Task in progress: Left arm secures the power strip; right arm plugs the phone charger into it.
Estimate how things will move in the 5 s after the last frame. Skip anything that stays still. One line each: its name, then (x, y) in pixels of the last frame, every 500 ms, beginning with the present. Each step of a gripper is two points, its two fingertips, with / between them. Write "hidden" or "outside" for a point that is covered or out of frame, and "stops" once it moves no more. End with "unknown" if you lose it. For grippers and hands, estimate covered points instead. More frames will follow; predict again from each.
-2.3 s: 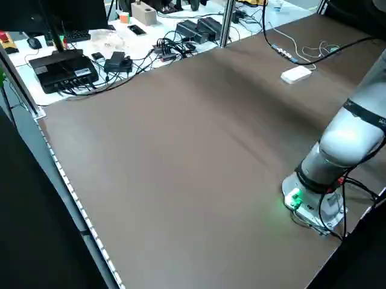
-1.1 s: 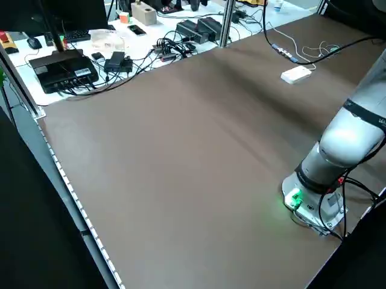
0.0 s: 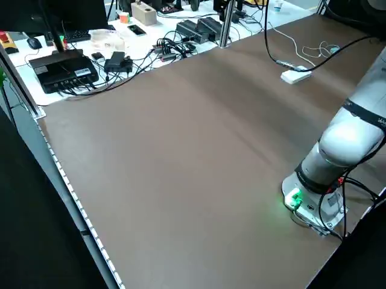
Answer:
left gripper: (221, 21)/(240, 11) (232, 28)/(248, 15) (242, 37)/(260, 25) (252, 47)/(272, 37) (263, 56)/(285, 48) (274, 64)/(294, 56) (283, 70)/(299, 61) (286, 75)/(300, 65) (289, 79)/(301, 68) (291, 82)/(301, 71) (291, 82)/(301, 71)
right gripper: outside (321, 14)/(337, 30) (326, 18)/(341, 32) (332, 23)/(347, 35) (339, 28)/(353, 39) (341, 33)/(355, 43) (341, 38)/(355, 47) (338, 41)/(352, 49) (335, 43)/(349, 51) (333, 46)/(345, 53) (332, 47)/(341, 53)

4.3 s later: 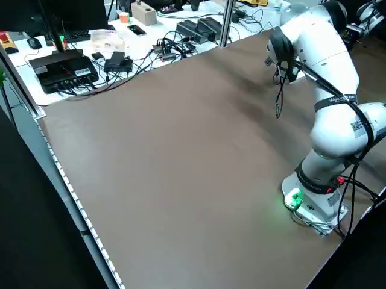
right gripper: (333, 45)/(347, 53) (332, 46)/(342, 53) (331, 47)/(338, 52) (327, 44)/(333, 49) (322, 41)/(328, 45) (315, 42)/(321, 47) (309, 46)/(315, 51) (305, 51)/(311, 56) (302, 54)/(308, 59) (301, 57)/(307, 62) (301, 60)/(307, 64)

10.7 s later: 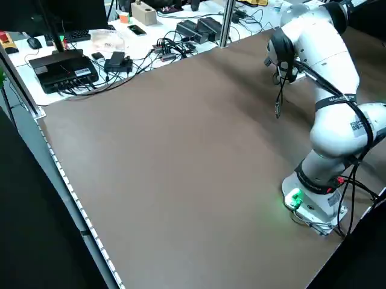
left gripper: (291, 81)/(297, 73) (291, 81)/(298, 72) (288, 78)/(295, 69) (284, 73)/(291, 65) (279, 68)/(288, 61) (272, 58)/(282, 53) (257, 48)/(268, 43) (240, 39)/(251, 34) outside outside outside
right gripper: (298, 65)/(308, 73) (297, 60)/(310, 68) (296, 51)/(310, 60) (296, 40)/(310, 49) (296, 29)/(309, 38) (292, 16)/(306, 25) outside outside outside outside outside

